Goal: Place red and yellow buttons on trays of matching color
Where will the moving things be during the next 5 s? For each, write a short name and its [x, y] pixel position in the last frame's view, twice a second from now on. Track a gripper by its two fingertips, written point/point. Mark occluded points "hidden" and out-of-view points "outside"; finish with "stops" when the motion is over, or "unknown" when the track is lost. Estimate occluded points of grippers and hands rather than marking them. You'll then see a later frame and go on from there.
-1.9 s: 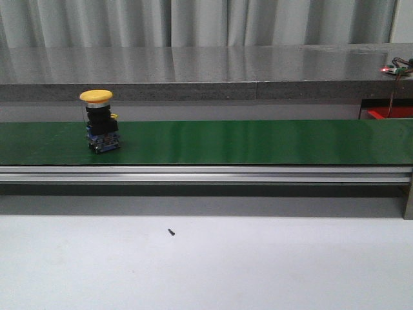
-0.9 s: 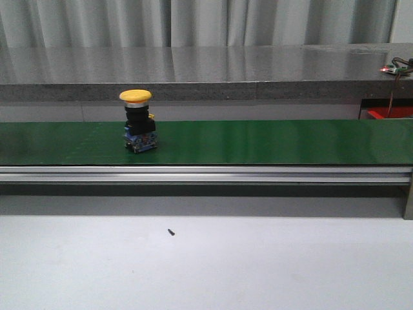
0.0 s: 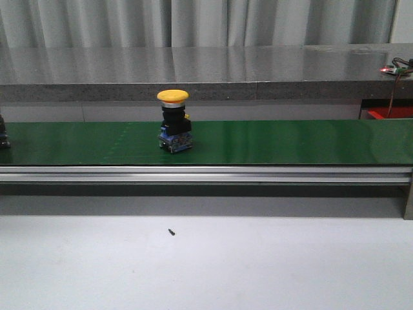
yellow push button: [175, 121] [195, 121] [216, 121] [233, 121] [252, 121] hidden hidden hidden hidden hidden hidden
yellow push button: [3, 129] [16, 125] [30, 120] [45, 119] [63, 119] [85, 119] [107, 119] [130, 119] [151, 119] [170, 119] [189, 119]
robot's right gripper: outside outside outside outside [272, 35]/[309, 41] [260, 94]/[294, 94] [269, 104]/[291, 103] [383, 43]/[409, 45] outside outside outside

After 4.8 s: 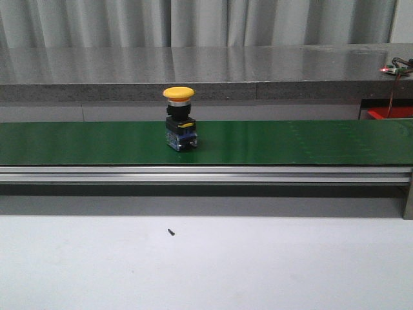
yellow push button: [181, 119] [202, 119] [226, 119] [251, 119] [276, 118] [298, 118] [316, 118] [381, 79] hidden hidden hidden
robot's right gripper: outside outside outside [380, 30]/outside [309, 43]/[346, 48] [297, 90]/[330, 89] [299, 107]/[321, 105] [353, 68]/[378, 67] outside outside outside

